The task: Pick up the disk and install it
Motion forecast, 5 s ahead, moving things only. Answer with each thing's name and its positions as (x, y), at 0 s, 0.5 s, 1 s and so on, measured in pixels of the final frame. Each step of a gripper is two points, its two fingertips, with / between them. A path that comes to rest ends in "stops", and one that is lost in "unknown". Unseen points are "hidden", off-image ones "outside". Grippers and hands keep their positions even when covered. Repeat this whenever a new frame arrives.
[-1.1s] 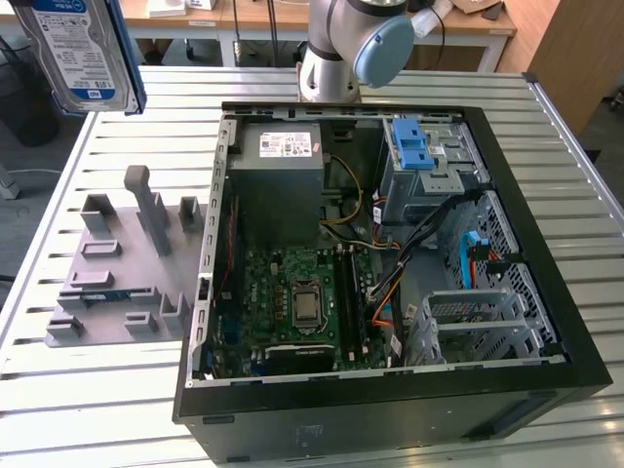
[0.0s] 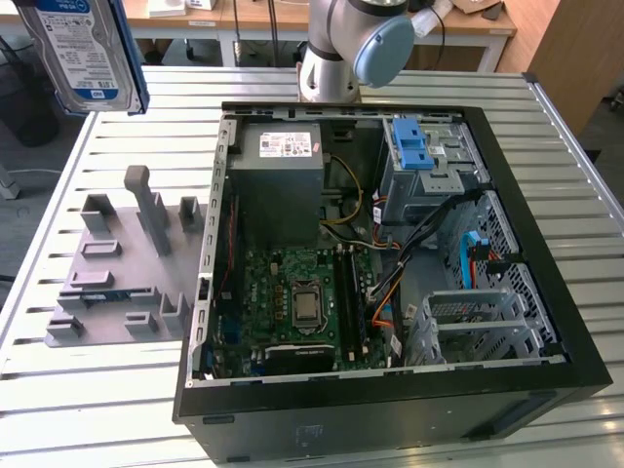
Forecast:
hard disk in blue caddy: (84, 39) (86, 39) (89, 39) (90, 39) (91, 39) (93, 39) (95, 39) (97, 39) (99, 39) stops
black robot gripper: (25, 5)/(33, 0) (29, 5)/(37, 0) (32, 5)/(40, 0) (34, 5)/(41, 0) (35, 5)/(43, 0) (37, 5)/(45, 0) (39, 5)/(47, 0) (41, 5)/(49, 0) (43, 6)/(50, 0) stops

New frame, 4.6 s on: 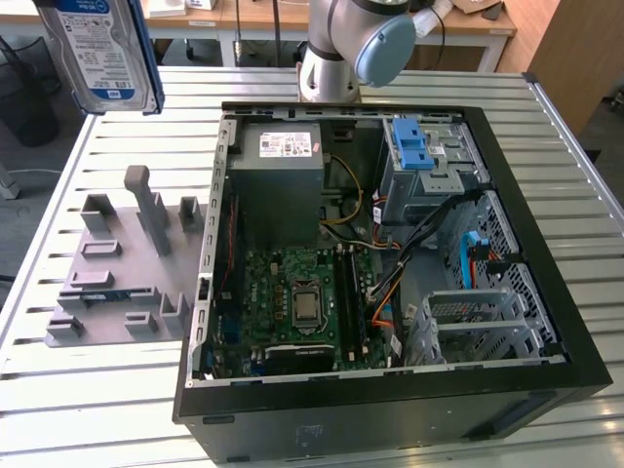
hard disk in blue caddy: (101, 39) (103, 39) (105, 39) (107, 39) (108, 39) (110, 39) (113, 39) (115, 39) (118, 39) (120, 42) (120, 45)
black robot gripper: (46, 6)/(53, 0) (48, 6)/(54, 0) (49, 6)/(56, 0) (51, 6)/(58, 0) (53, 6)/(60, 0) (55, 6)/(62, 0) (59, 6)/(65, 0) (62, 7)/(69, 0) (65, 7)/(72, 0) (67, 9)/(74, 2) (68, 12)/(74, 4)

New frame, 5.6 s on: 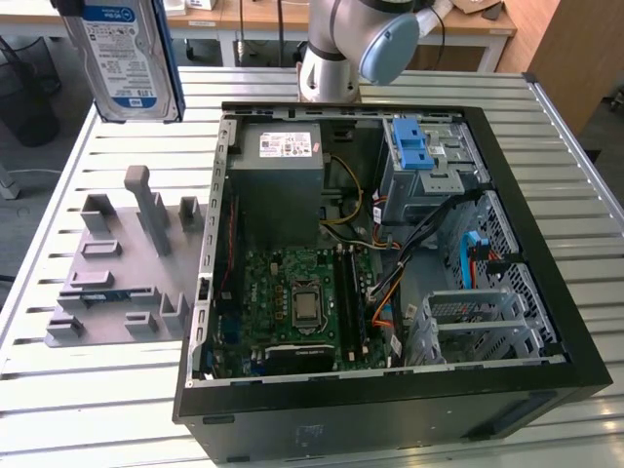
hard disk in blue caddy: (124, 47) (129, 48) (133, 49) (137, 49) (141, 49) (145, 50) (149, 50) (152, 51) (155, 52) (156, 54) (159, 56)
black robot gripper: (72, 15)/(79, 7) (78, 16)/(85, 8) (82, 16)/(88, 9) (87, 17)/(92, 9) (91, 17)/(97, 9) (96, 18)/(101, 10) (100, 18)/(105, 10) (104, 19)/(110, 11) (106, 20)/(112, 12) (108, 22)/(114, 14) (110, 24)/(116, 16)

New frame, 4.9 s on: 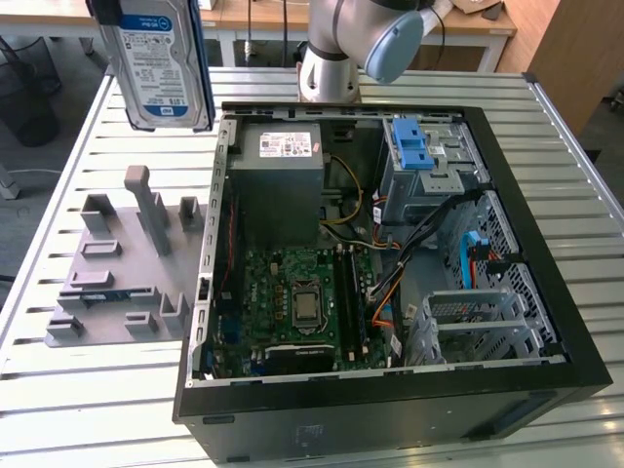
hard disk in blue caddy: (158, 56) (161, 57) (165, 59) (168, 61) (172, 62) (175, 62) (175, 62) (176, 63) stops
black robot gripper: (109, 23)/(115, 16) (113, 25)/(118, 17) (117, 26)/(122, 18) (120, 28)/(125, 19) (124, 29)/(129, 20) (128, 30)/(133, 21) (128, 30)/(133, 21) (128, 31)/(133, 22) (129, 31)/(134, 22) stops

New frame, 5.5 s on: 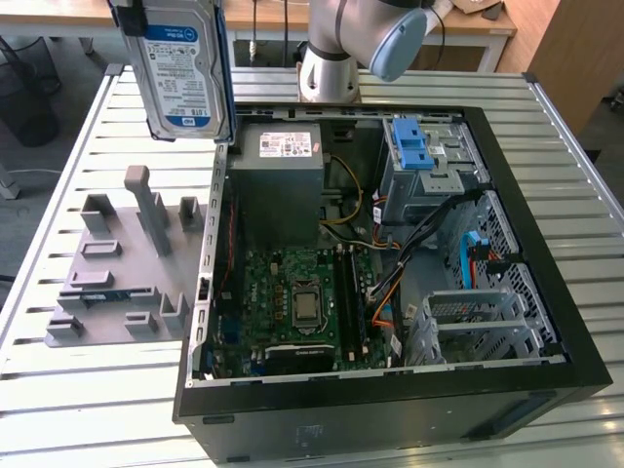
hard disk in blue caddy: (181, 66) (181, 67) (182, 68) (182, 69) (182, 70) (183, 71) (183, 72) (187, 74) (190, 76) (193, 78) (195, 79)
black robot gripper: (135, 34)/(139, 25) (135, 35)/(139, 26) (135, 36)/(139, 27) (135, 37)/(139, 28) (135, 38)/(139, 29) (135, 39)/(140, 30) (136, 40)/(140, 31) (139, 42)/(144, 33) (143, 44)/(148, 36) (147, 46)/(152, 38) (149, 48)/(154, 39)

